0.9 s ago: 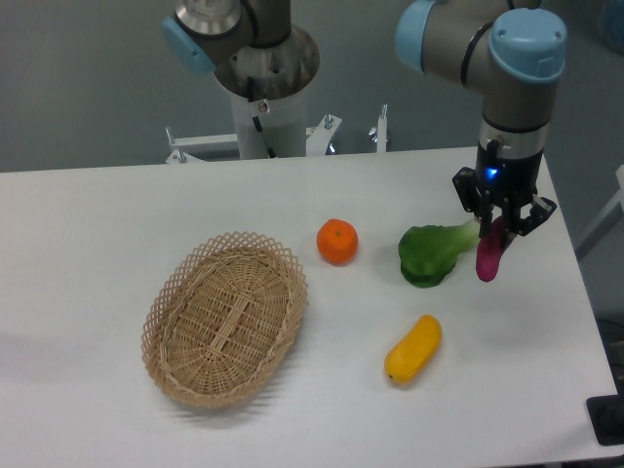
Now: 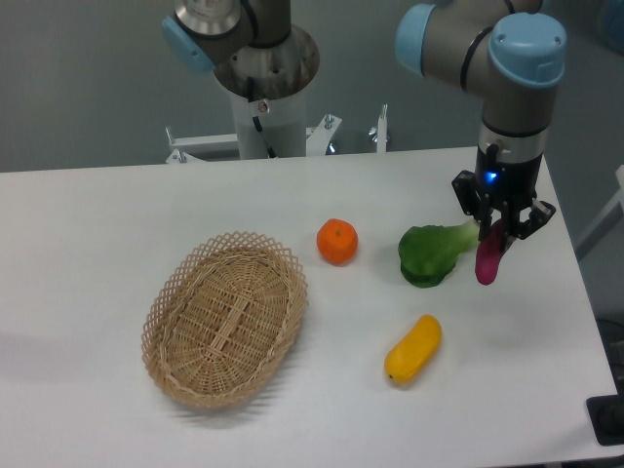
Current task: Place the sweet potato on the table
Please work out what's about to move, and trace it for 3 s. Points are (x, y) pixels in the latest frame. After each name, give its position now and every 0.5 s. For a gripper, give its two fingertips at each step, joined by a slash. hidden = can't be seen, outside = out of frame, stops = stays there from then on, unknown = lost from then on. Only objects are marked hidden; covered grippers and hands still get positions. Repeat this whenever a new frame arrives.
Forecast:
purple sweet potato: (490, 254) (482, 272) (454, 295) (400, 322) (356, 329) (348, 337) (348, 338)
gripper: (492, 246)/(482, 241) (489, 257)/(478, 252) (458, 291)/(446, 288) (396, 315)/(385, 313) (356, 316)/(344, 313) (370, 324)/(321, 310) (420, 331)/(363, 324)

